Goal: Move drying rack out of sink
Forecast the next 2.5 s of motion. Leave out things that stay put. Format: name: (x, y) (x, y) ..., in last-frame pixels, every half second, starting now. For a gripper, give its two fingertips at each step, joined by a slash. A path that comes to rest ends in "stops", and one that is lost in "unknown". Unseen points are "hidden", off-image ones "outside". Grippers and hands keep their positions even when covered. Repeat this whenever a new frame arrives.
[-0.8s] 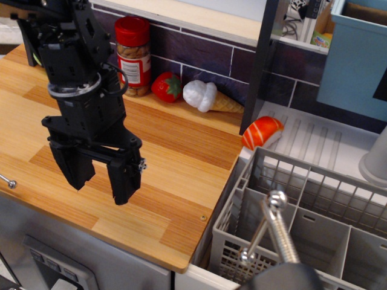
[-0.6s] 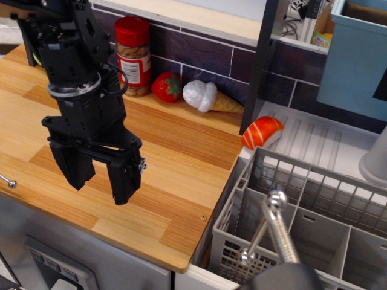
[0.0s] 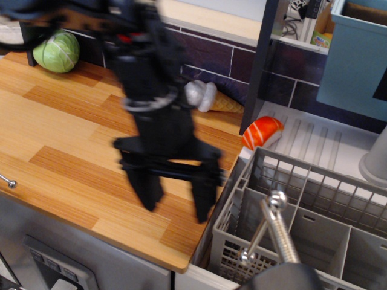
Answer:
gray plastic drying rack: (320, 234) (320, 234) (320, 234) (328, 238) (320, 219) (274, 177)
black robot gripper: (150, 210)/(202, 222) (235, 241)/(297, 250) (275, 251)/(334, 264) (289, 258)/(309, 263) (283, 236)/(296, 240) (189, 156)/(204, 161)

